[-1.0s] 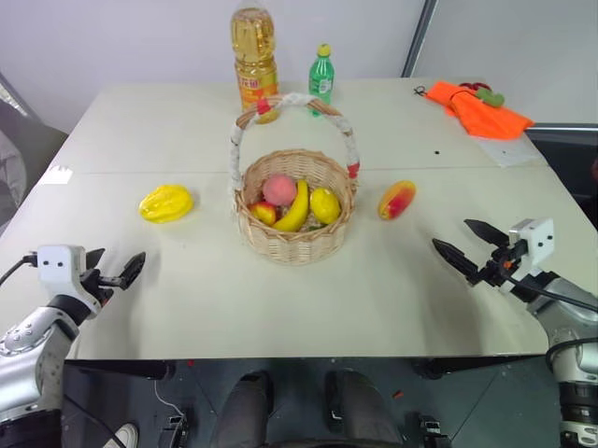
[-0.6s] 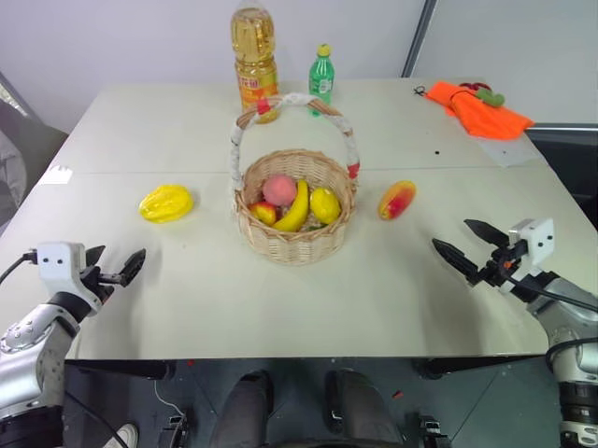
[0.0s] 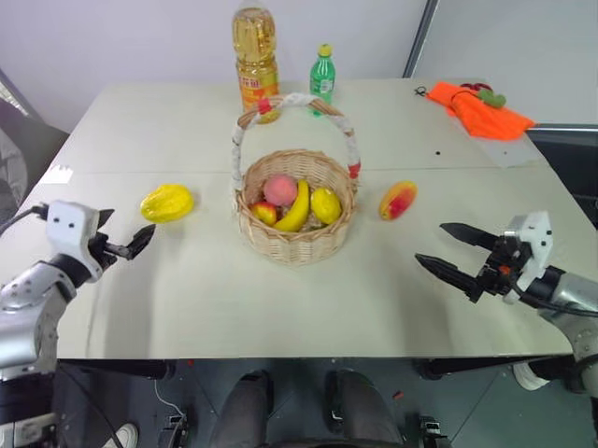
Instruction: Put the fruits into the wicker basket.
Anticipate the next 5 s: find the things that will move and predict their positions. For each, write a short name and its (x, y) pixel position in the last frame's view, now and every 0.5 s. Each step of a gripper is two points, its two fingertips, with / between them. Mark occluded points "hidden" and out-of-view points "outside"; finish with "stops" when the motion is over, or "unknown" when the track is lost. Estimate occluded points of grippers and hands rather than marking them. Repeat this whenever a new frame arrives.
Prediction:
yellow starfruit: (166, 203) (166, 203) (167, 204) (158, 194) (261, 181) (298, 214) (301, 223) (296, 223) (295, 223) (295, 223) (301, 223)
red and yellow mango: (397, 200) (397, 200) (397, 200) (397, 200) (397, 200) (397, 200) (401, 198) (407, 190) (411, 212) (310, 191) (305, 193)
left gripper: (114, 209)/(155, 225) (157, 189)/(182, 217) (163, 189)/(181, 216) (144, 179)/(166, 198) (246, 165)/(268, 187) (267, 164)/(290, 199) (236, 167)/(260, 203) (232, 167)/(256, 203) (214, 189)/(237, 219) (210, 189)/(235, 218) (220, 190)/(244, 221)
right gripper: (440, 225)/(415, 255) (397, 209)/(377, 254) (391, 204)/(371, 251) (391, 197)/(372, 246) (414, 197)/(391, 236) (425, 188)/(391, 203) (419, 185)/(386, 192) (419, 176)/(397, 197) (435, 217)/(412, 232) (344, 196)/(318, 219) (340, 175)/(310, 212)

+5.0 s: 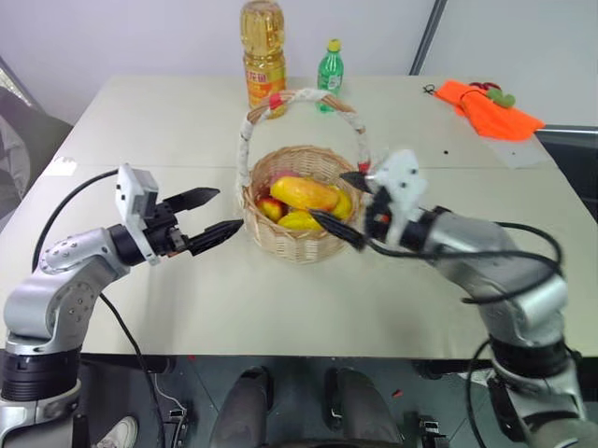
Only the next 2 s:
yellow starfruit: (301, 223) (293, 223) (299, 202) (418, 169) (445, 173)
red and yellow mango: (305, 193) (294, 195) (307, 178) (440, 151) (471, 159)
wicker basket: (295, 193) (295, 193) (309, 170) (446, 143) (475, 149)
yellow lemon: (335, 203) (328, 203) (335, 191) (464, 169) (492, 175)
red and yellow apple: (267, 210) (260, 210) (272, 185) (401, 150) (432, 153)
left gripper: (220, 190)/(244, 221) (226, 185)/(249, 214) (218, 185)/(242, 212) stops
right gripper: (340, 175)/(310, 212) (367, 157)/(331, 178) (373, 155)/(363, 159) (512, 145)/(498, 149) (544, 161)/(520, 163)

